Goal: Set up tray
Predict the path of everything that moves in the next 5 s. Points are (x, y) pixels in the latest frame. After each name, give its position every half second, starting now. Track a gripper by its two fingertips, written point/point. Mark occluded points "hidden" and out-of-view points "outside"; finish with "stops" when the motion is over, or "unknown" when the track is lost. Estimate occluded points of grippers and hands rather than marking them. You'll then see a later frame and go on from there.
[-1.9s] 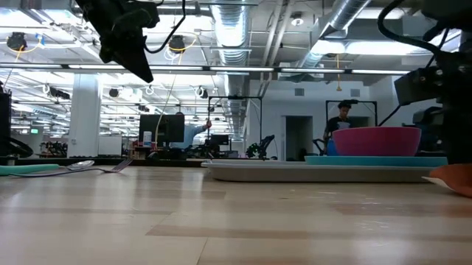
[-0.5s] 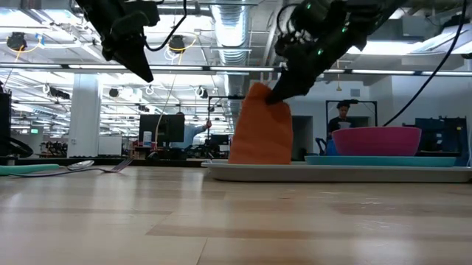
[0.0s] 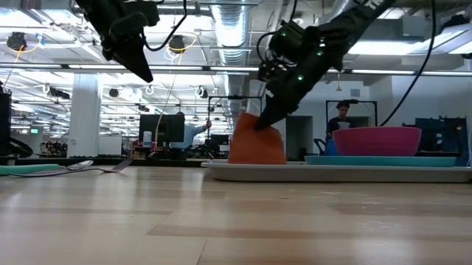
orange napkin: (257, 142) (253, 161) (253, 161) (253, 161) (252, 161) (238, 161) (208, 161) (199, 160) stops
light grey tray: (340, 172) (340, 172) (340, 172) (340, 172) (339, 172) (327, 173) (283, 174) (270, 174) (266, 174) stops
teal plate: (380, 161) (380, 161) (380, 161) (380, 161) (379, 161) (371, 161) (337, 161) (327, 160) (324, 160) stops
pink bowl: (377, 142) (377, 142) (377, 142) (377, 142) (376, 142) (368, 141) (334, 138) (323, 137) (320, 136) stops
robot's left gripper: (152, 81)/(152, 81) (151, 82)/(151, 82) (166, 83)/(166, 83) (237, 133)/(237, 133) (234, 161)/(234, 161) (206, 176)/(206, 176) (142, 179)/(142, 179) (153, 126)/(153, 126) (104, 81)/(105, 80) (85, 123)/(90, 123) (94, 157)/(100, 157)
robot's right gripper: (255, 128)/(256, 128) (251, 126)/(254, 126) (303, 91)/(302, 94) (334, 57)/(334, 57) (345, 55)/(345, 55) (346, 55)/(346, 55) (378, 62)/(378, 62) (402, 48)/(401, 50) (407, 86)/(403, 89) (363, 61)/(364, 66) (368, 80)/(367, 80)

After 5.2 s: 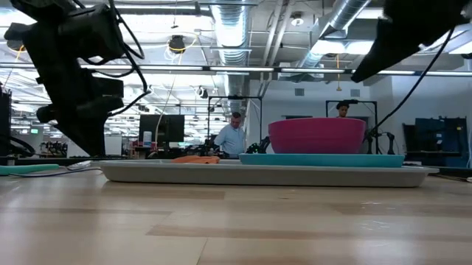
green-handled spoon: (41, 168) (41, 168) (41, 168) (41, 168) (41, 168) (47, 164) (82, 151) (154, 153) (167, 146) (158, 149) (160, 155)
robot's left gripper: (96, 155)/(102, 156) (94, 161)/(99, 162) (80, 164)/(86, 165) (59, 157)/(65, 159) (60, 164)/(67, 166) (61, 170)/(63, 171) (124, 125)/(124, 125) (186, 142)/(186, 142) (180, 137)/(180, 137) (171, 143)/(171, 143) (172, 155)/(172, 155)
robot's right gripper: (354, 82)/(355, 81) (352, 87)/(353, 86) (354, 87)/(356, 87) (355, 88)/(356, 88) (355, 88)/(356, 88) (355, 88)/(356, 88) (355, 88)/(356, 87) (360, 86)/(360, 86) stops

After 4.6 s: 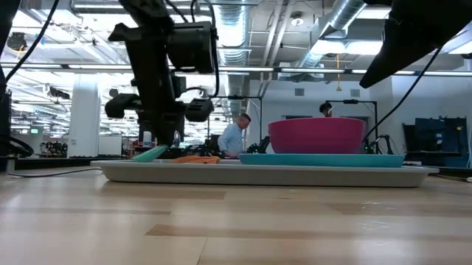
green-handled spoon: (156, 151) (161, 156) (166, 162) stops
robot's left gripper: (169, 146)/(169, 146) (172, 155)/(172, 155) (178, 153)/(184, 153) (191, 121)/(194, 122) (184, 69)/(185, 71) (160, 51)/(162, 53) (152, 55)/(153, 58) (151, 54)/(153, 57) (150, 56)/(151, 59) (149, 59)/(150, 61) (147, 61)/(149, 63)
robot's right gripper: (363, 87)/(363, 87) (362, 87)/(363, 87) (362, 87)/(363, 87) (372, 86)/(371, 86) (429, 109)/(434, 105) (454, 136)/outside outside outside outside outside outside

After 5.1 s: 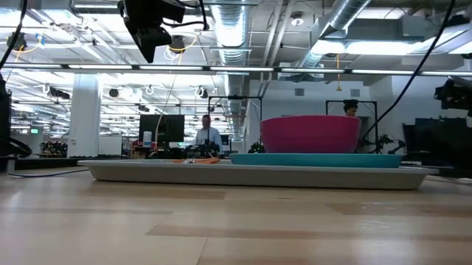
robot's right gripper: outside outside outside outside outside outside outside outside (471, 170)/outside outside outside

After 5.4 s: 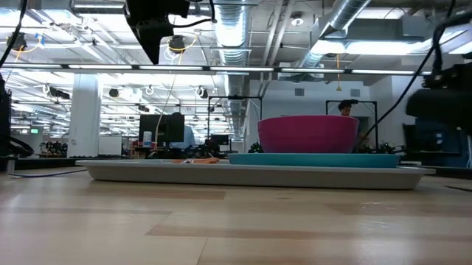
robot's left gripper: (154, 63)/(155, 65) (165, 61)/(166, 62) (226, 16)/(222, 14) (364, 65)/(360, 72) (458, 75)/(458, 82) outside outside outside outside (423, 46)/(439, 58) (409, 82)/(429, 89)

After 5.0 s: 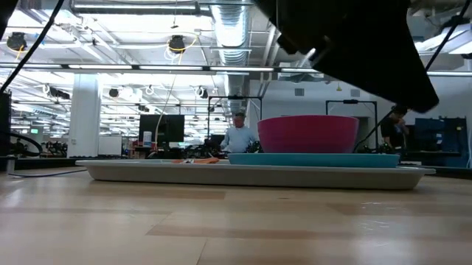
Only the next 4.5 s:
table knife: hidden hidden hidden hidden hidden hidden hidden (446, 206) (456, 208) (463, 211)
robot's left gripper: (409, 82)/(429, 89) outside outside outside outside (444, 162)/outside (445, 188)/outside (442, 199)/outside (439, 202)/outside (435, 203)/(470, 220)

